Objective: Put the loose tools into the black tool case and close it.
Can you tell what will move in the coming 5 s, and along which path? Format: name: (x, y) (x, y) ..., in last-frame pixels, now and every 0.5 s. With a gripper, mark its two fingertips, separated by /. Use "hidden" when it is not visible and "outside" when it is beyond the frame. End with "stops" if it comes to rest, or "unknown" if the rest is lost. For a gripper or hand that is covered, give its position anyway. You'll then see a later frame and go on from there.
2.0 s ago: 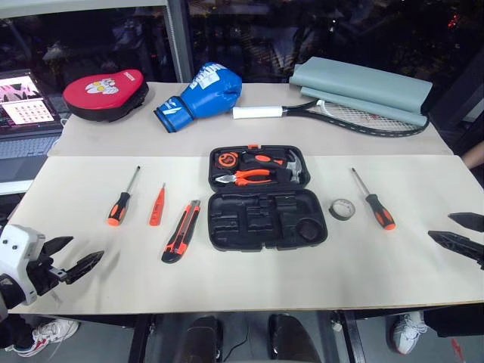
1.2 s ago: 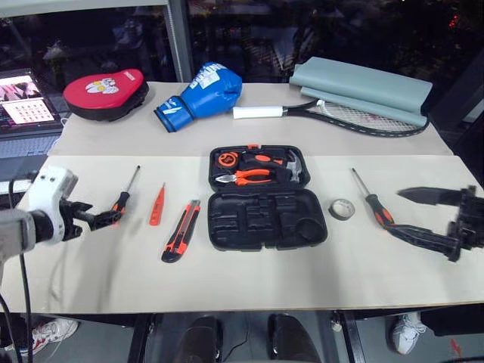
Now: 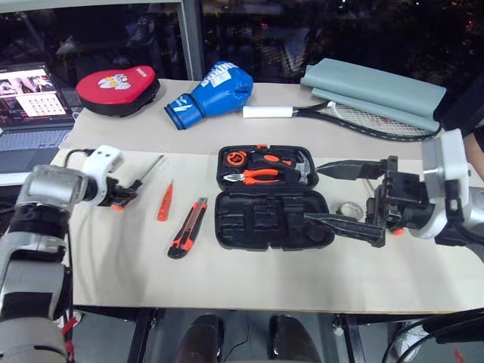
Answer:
black and orange screwdriver: (135, 186) (227, 190) (252, 200) (253, 200) (251, 197) (252, 198) (253, 198) (255, 200) (253, 199) (250, 199) (247, 199)
black and orange screwdriver: (384, 206) (380, 204) (380, 203) (383, 205) (384, 206) (384, 206) (385, 206) (385, 207) (382, 205) (378, 203) (367, 201)
left gripper: (129, 191)/(138, 195) (216, 188)/(221, 195) (239, 196)/(243, 203) (239, 196)/(243, 203) (247, 191)/(251, 197) (252, 192)/(256, 199) (253, 193)/(257, 200) (256, 194)/(259, 200) (272, 138)/(284, 173) (266, 164)/(254, 200) (260, 163)/(252, 199)
right gripper: (315, 170)/(303, 216) (330, 181)/(313, 221) (342, 186)/(319, 222) (346, 186)/(321, 221) (346, 187)/(321, 222) (346, 191)/(321, 225) (345, 194)/(321, 228) (352, 193)/(327, 225) (448, 233)/(409, 243) (400, 213)/(374, 222) (388, 217)/(374, 221)

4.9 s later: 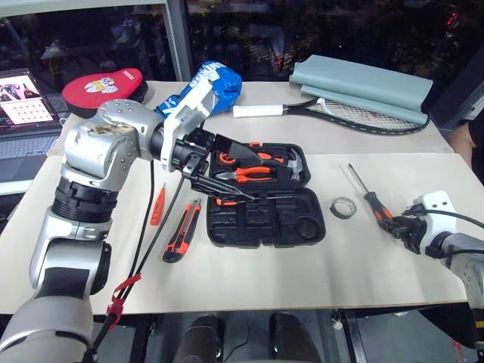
black and orange screwdriver: (374, 200) (343, 201) (313, 202) (287, 203) (287, 203) (287, 203) (280, 203) (282, 203) (281, 205) stops
left gripper: (263, 163)/(255, 199) (250, 165)/(242, 200) (236, 167)/(229, 201) (226, 169)/(220, 203) (231, 167)/(226, 201) stops
right gripper: (393, 219)/(379, 222) (365, 210)/(355, 217) (337, 201)/(331, 212) (313, 194)/(311, 207) (312, 182)/(309, 205) (310, 189)/(307, 206) (301, 195)/(298, 207) (303, 196)/(301, 208) (299, 184)/(299, 210) (288, 184)/(289, 203) (281, 191)/(283, 204)

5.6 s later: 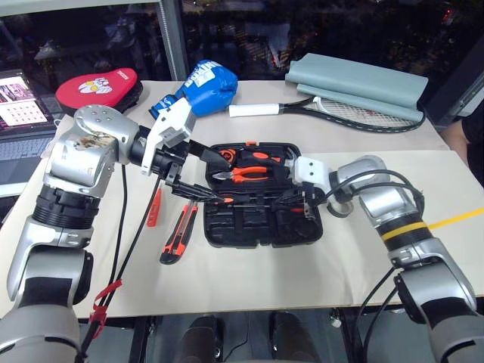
orange voltage tester pen: (154, 207) (156, 206) (158, 205) (162, 203) (155, 205) (169, 193) (226, 174) (247, 208) (244, 211) stops
roll of black tape: (340, 207) hidden hidden hidden hidden hidden (351, 211) (347, 209) stops
left gripper: (231, 166)/(225, 200) (190, 184)/(193, 214) (139, 205)/(152, 231) (100, 217)/(122, 238) (156, 200)/(165, 208) (161, 193)/(169, 200) (210, 172)/(214, 181) (233, 204)/(236, 213) (230, 207)/(233, 216) (231, 207)/(232, 220) (239, 204)/(237, 232)
right gripper: (273, 200)/(275, 204) (277, 189)/(276, 205) (285, 175)/(279, 204) (291, 161)/(281, 203) (280, 178)/(264, 217) (287, 184)/(270, 223) (301, 213)/(287, 252) (308, 211)/(290, 249) (308, 209)/(289, 246) (309, 208)/(289, 244) (309, 206)/(288, 241)

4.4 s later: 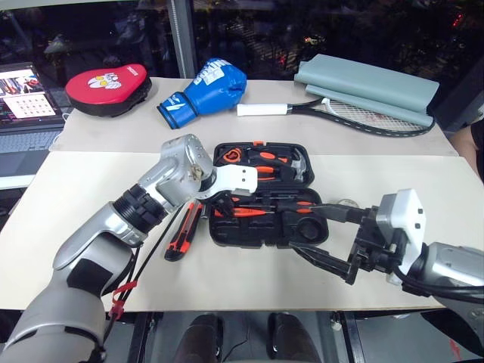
left gripper: (229, 208)/(231, 217) (237, 205)/(236, 230) (255, 204)/(258, 214) (252, 204)/(255, 209) (250, 205)/(253, 210) (249, 207)/(252, 212) (248, 208)/(251, 213) (247, 209)/(249, 213) (243, 210)/(245, 214) (209, 198)/(211, 209) (165, 195)/(172, 216)
right gripper: (309, 208)/(289, 244) (309, 207)/(288, 242) (309, 207)/(289, 241) (314, 210)/(293, 243) (315, 211)/(295, 244) (316, 211)/(295, 244) (316, 209)/(295, 241) (317, 206)/(295, 237) (314, 206)/(293, 237) (318, 203)/(297, 235) (315, 196)/(299, 231)

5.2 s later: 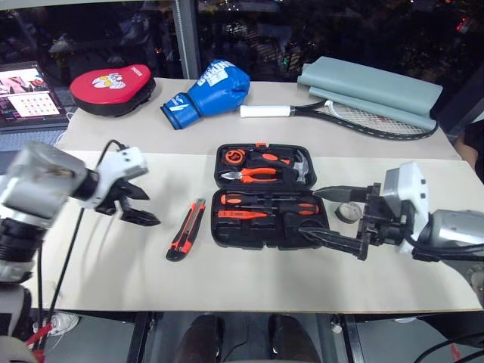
black and orange utility knife: (186, 230) (182, 230) (181, 224) (188, 206) (249, 191) (252, 209) (256, 228) (256, 232) stops
left gripper: (150, 198)/(161, 222) (171, 224)/(186, 238) (175, 224)/(186, 235) (176, 207)/(186, 218) (231, 189)/(232, 206) (234, 205)/(235, 221) (237, 220)/(238, 237) (245, 221)/(246, 234) (259, 217)/(258, 225) (253, 227)/(251, 232) (256, 227)/(254, 233)
right gripper: (312, 193)/(298, 229) (303, 201)/(285, 236) (301, 199)/(281, 232) (305, 201)/(285, 236) (308, 203)/(288, 238) (308, 208)/(288, 242) (308, 214)/(288, 246) stops

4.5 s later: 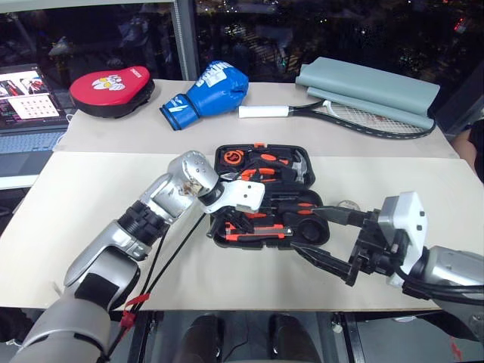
roll of black tape: (348, 211) (348, 211) (349, 212) (349, 212) (349, 212) (347, 211) (342, 207) (351, 206) (329, 213) (312, 220) (311, 227)
left gripper: (253, 227)/(251, 232) (256, 227)/(254, 233) (259, 223)/(257, 228) (261, 223)/(259, 228) (263, 223)/(260, 228) (251, 182)/(253, 195) (214, 171)/(206, 209) (219, 172)/(216, 215) (225, 182)/(218, 223) (231, 188)/(222, 229) (236, 185)/(227, 227)
right gripper: (311, 210)/(290, 244) (311, 211)/(290, 245) (311, 212)/(290, 245) (311, 213)/(291, 246) (312, 214)/(291, 248) (368, 218)/(344, 243) (393, 208)/(376, 234) (352, 204)/(340, 224) (331, 215)/(320, 230) (315, 224)/(306, 236) (312, 227)/(306, 245)

